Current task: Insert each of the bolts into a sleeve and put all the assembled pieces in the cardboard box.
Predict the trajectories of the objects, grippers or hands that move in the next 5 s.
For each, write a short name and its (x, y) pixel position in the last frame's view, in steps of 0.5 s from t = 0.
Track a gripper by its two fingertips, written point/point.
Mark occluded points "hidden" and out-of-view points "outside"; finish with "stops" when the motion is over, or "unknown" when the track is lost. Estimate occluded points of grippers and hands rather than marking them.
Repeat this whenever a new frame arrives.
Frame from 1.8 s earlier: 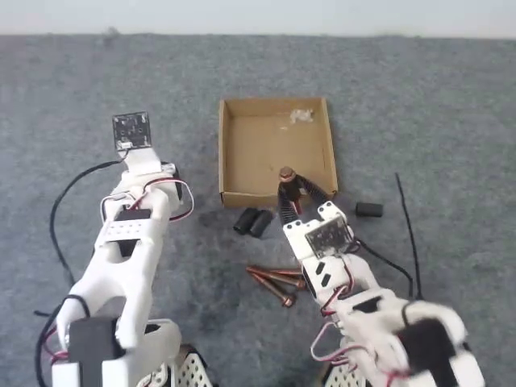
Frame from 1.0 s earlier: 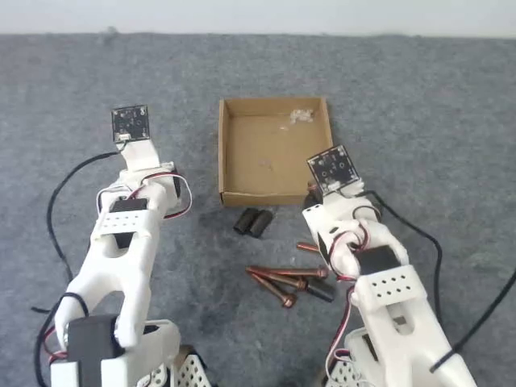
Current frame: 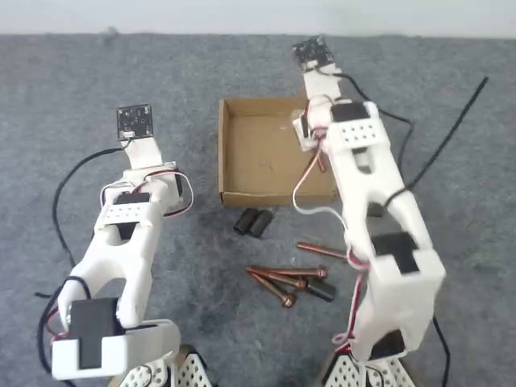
black sleeve: (369, 210) (369, 210) (369, 210) hidden hidden (369, 210) (369, 210) (369, 210) (381, 213) (402, 218) (415, 220)
left gripper: (163, 185)/(169, 185) (163, 185)/(169, 185) (163, 185)/(169, 185) (162, 184)/(168, 184) (161, 183)/(167, 183) (160, 183)/(167, 183) (160, 183)/(167, 183) (160, 183)/(167, 183) (160, 183)/(167, 183) (160, 183)/(167, 183) (184, 190)/(190, 192)
right gripper: (307, 143)/(322, 139) (308, 146)/(327, 141) (310, 149)/(331, 142) (329, 173)/(345, 161) (347, 197)/(359, 180) (362, 215)/(368, 192) (367, 220)/(369, 196) (368, 218)/(369, 200) (379, 217)/(383, 208) (397, 217)/(407, 218) (408, 217)/(422, 223)

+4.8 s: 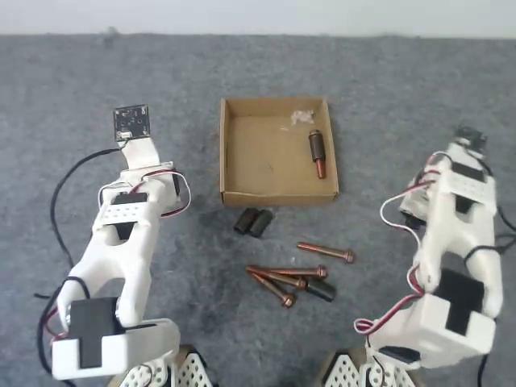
left gripper: (160, 183)/(167, 183) (219, 202)/(225, 205) (278, 220)/(283, 227) (294, 234)/(300, 252) (308, 235)/(314, 256) (316, 238)/(321, 258) (319, 240)/(323, 258) (322, 241)/(325, 250) (315, 222)/(321, 236) (310, 210)/(319, 227) (316, 222)/(322, 236)

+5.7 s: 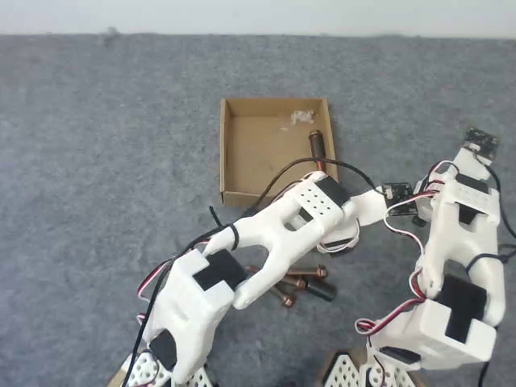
cardboard box: (279, 152) (276, 148) (274, 145) (271, 142) (268, 137) (266, 134) (266, 134) (261, 129) (255, 121) stops
copper bolt: (318, 154) (317, 152) (315, 150) (311, 148) (291, 147) (273, 148) (265, 151) (261, 145) (253, 135) stops
black sleeve: (317, 146) (316, 144) (315, 142) (309, 141) (288, 141) (269, 142) (262, 145) (258, 139) (249, 131) stops
copper bolt: hidden hidden hidden hidden hidden hidden (204, 154) (172, 161) stops
black sleeve: (420, 218) (419, 217) (418, 217) (417, 217) (417, 217) (417, 217) (417, 217) hidden hidden (288, 62) (278, 123)
left gripper: (324, 239)/(327, 248) (318, 223)/(322, 231) (312, 207)/(317, 214) (304, 192)/(310, 198) (286, 178)/(293, 183) (260, 160)/(268, 164) (201, 146)/(209, 148) (167, 153)/(176, 152) stops
right gripper: (413, 215)/(427, 220) (412, 215)/(426, 220) (410, 215)/(425, 220) (410, 214)/(424, 219) (410, 214)/(424, 219) (410, 214)/(424, 219) (396, 205)/(411, 209) (353, 177)/(368, 177) (307, 119)/(322, 117) (280, 60)/(297, 56) (269, 123)/(287, 117)

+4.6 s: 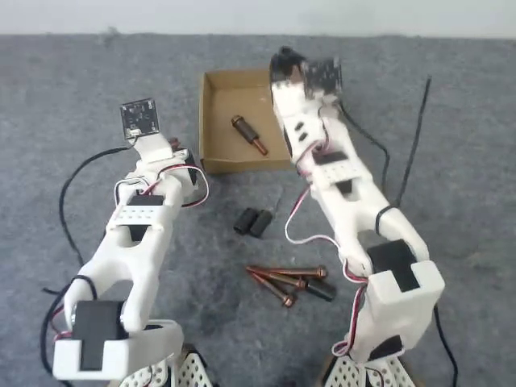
copper bolt: (175, 163) (175, 163) (175, 163) (175, 163) (174, 151) (194, 146) (206, 143) (226, 154) (243, 169) (253, 176) (259, 177)
black sleeve: (285, 59) (276, 139) (264, 201) (256, 212) (259, 210) (261, 209) (263, 208) (263, 209) (263, 209) (263, 209) hidden
left gripper: (170, 154)/(179, 152) (170, 154)/(179, 152) (170, 154)/(179, 152) (170, 154)/(179, 152) (169, 141)/(177, 139) (188, 137)/(198, 136) (200, 135)/(211, 136) (220, 146)/(231, 149) (238, 161)/(248, 164) (247, 168)/(259, 171) (253, 169)/(265, 173)
right gripper: (277, 57)/(294, 53) (267, 139)/(285, 133) (256, 201)/(273, 192) (248, 214)/(264, 203) (250, 212)/(266, 202) (252, 210)/(269, 200) stops

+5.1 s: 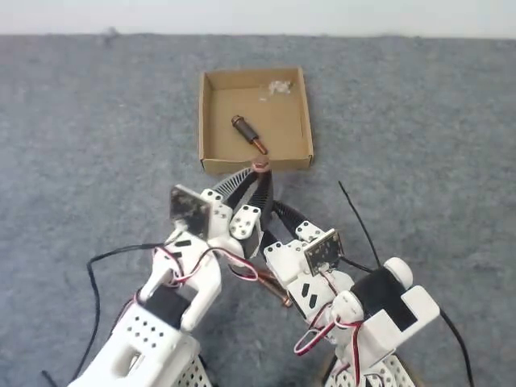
copper bolt: (260, 177) (262, 184) (262, 192) (265, 199) (273, 205) (278, 206) (279, 207) (282, 210) (284, 214) (293, 209) (308, 203)
black sleeve: hidden hidden hidden (267, 209) (273, 208) (277, 206) (279, 206) (281, 210) (283, 214) (292, 207) (307, 201)
left gripper: (254, 169)/(266, 173) (256, 174)/(268, 177) (256, 181)/(268, 185) (256, 187)/(272, 194) (254, 185)/(289, 204) (211, 163)/(234, 168) (168, 181)/(173, 181) (156, 193)/(161, 193) (156, 203)/(161, 202) (156, 206)/(161, 205) (149, 209)/(155, 207)
right gripper: (255, 212)/(272, 202) (255, 212)/(272, 202) (256, 211)/(273, 201) (258, 210)/(276, 200) (265, 208)/(283, 197) (269, 205)/(287, 195) (270, 204)/(289, 195) (272, 208)/(290, 200) (273, 211)/(292, 204) (282, 205)/(300, 198) (297, 200)/(315, 193)

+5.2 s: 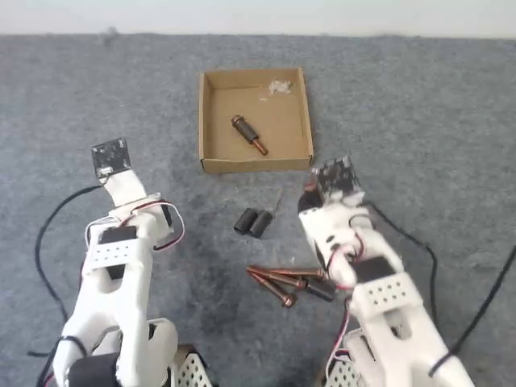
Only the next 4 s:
cardboard box: (256, 120) (256, 120) (256, 120) (256, 120) (256, 120) (256, 120) (256, 120) (256, 120) (260, 131)
copper bolt: (315, 201) (311, 169) (301, 131) (273, 127) (270, 138) hidden hidden hidden hidden
black sleeve: (314, 198) hidden hidden hidden (266, 132) hidden hidden hidden hidden
right gripper: (305, 198)/(322, 192) (302, 164)/(318, 159) (291, 126)/(306, 121) (263, 123)/(277, 117) (257, 135)/(277, 127) (258, 142)/(275, 129) (259, 148)/(273, 132) (260, 157)/(266, 138) (261, 160)/(267, 142)

